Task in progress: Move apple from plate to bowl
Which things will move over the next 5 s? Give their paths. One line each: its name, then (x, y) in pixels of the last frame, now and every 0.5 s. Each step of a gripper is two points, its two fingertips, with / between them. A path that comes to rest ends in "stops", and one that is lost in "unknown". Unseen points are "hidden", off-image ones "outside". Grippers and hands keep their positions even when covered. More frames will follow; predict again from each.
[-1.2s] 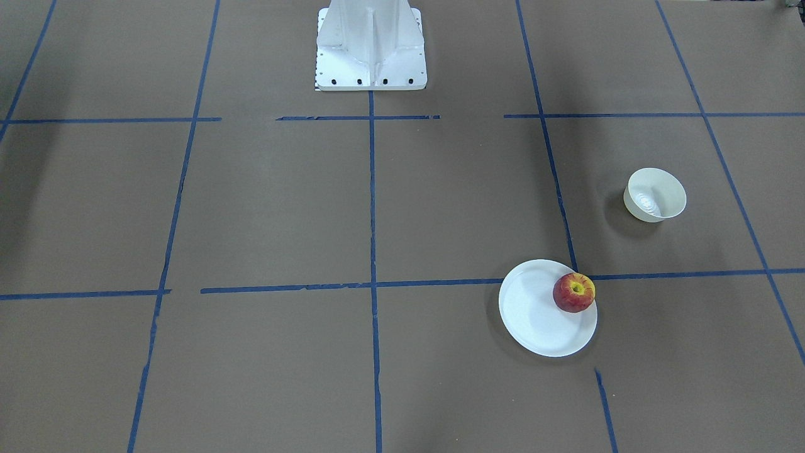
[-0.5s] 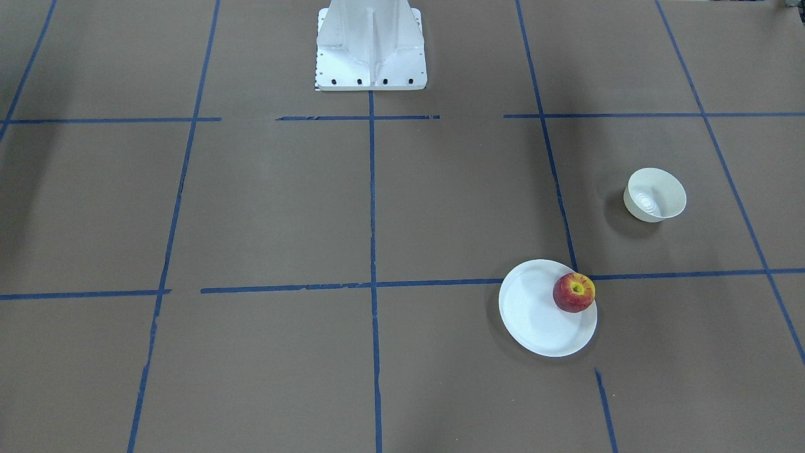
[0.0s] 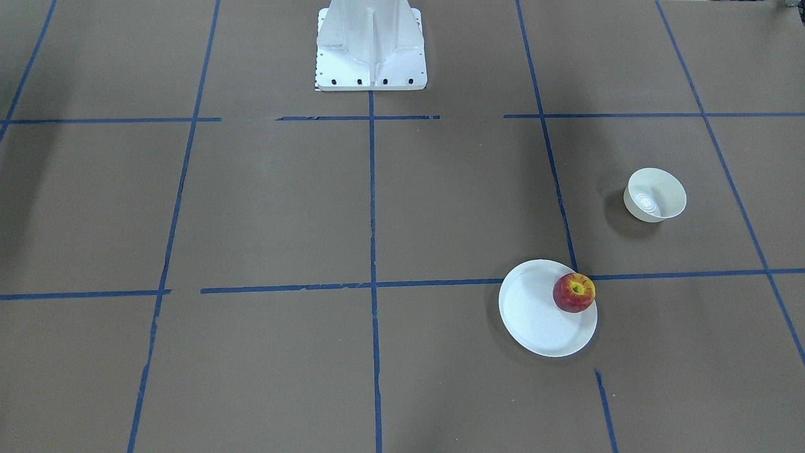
red apple: (574, 292) (574, 292) (574, 292) (574, 292) (574, 292) (575, 292) (588, 289) (601, 287) (644, 253) (722, 179) (713, 179)
robot's left gripper: outside (788, 203)/(741, 203) (659, 248)/(614, 252) (625, 290)/(581, 297) (603, 288)/(560, 297) (595, 287)/(554, 295) (590, 288)/(555, 295) (598, 293)/(565, 300) (655, 247)/(617, 251) (737, 179)/(697, 179) (746, 173)/(712, 174)

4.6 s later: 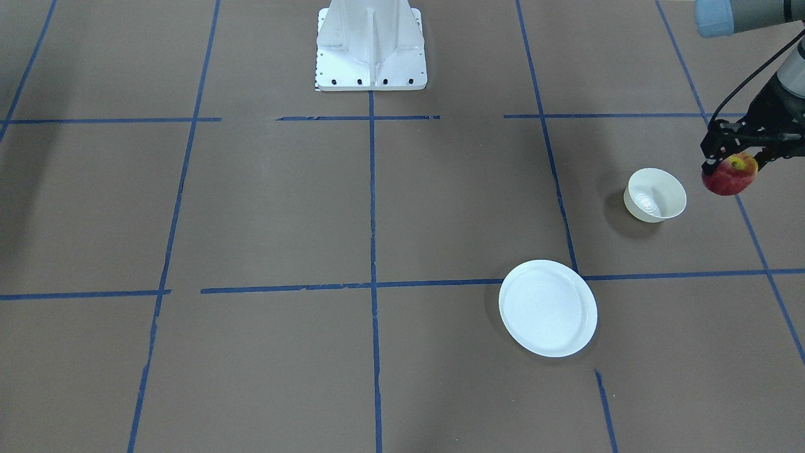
red apple: (729, 172) (709, 180) (684, 186) (671, 188) (661, 189) (650, 191) stops
robot's left gripper: (744, 173)/(705, 173) (739, 177)/(706, 178) (693, 185)/(665, 186) (677, 186)/(648, 188) (669, 185)/(641, 187) (676, 183)/(639, 187) (676, 181)/(638, 183) (745, 175)/(700, 173) outside outside outside

